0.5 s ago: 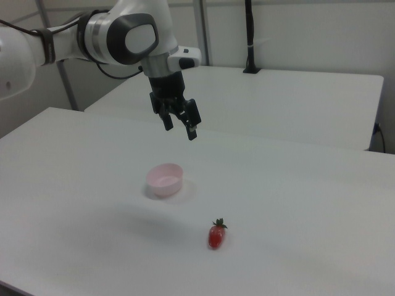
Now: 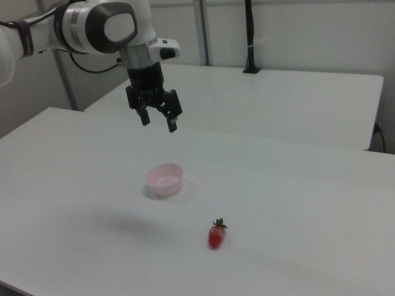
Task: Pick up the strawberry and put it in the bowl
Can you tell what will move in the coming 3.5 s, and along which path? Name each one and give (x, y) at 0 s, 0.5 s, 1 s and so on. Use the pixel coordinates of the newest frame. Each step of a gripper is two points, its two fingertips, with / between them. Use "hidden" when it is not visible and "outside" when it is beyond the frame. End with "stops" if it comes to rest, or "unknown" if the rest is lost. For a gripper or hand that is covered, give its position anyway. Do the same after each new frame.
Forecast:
red strawberry: (217, 234) (217, 234) (217, 233) (216, 214) (214, 195) (188, 178) (165, 170) (172, 179)
gripper: (174, 130)/(149, 125) (198, 166)/(170, 160) (234, 227)/(207, 222) (227, 236)/(214, 235) (229, 213)/(216, 211) (192, 164)/(181, 163) (177, 171)/(165, 169) (173, 155)/(151, 149)

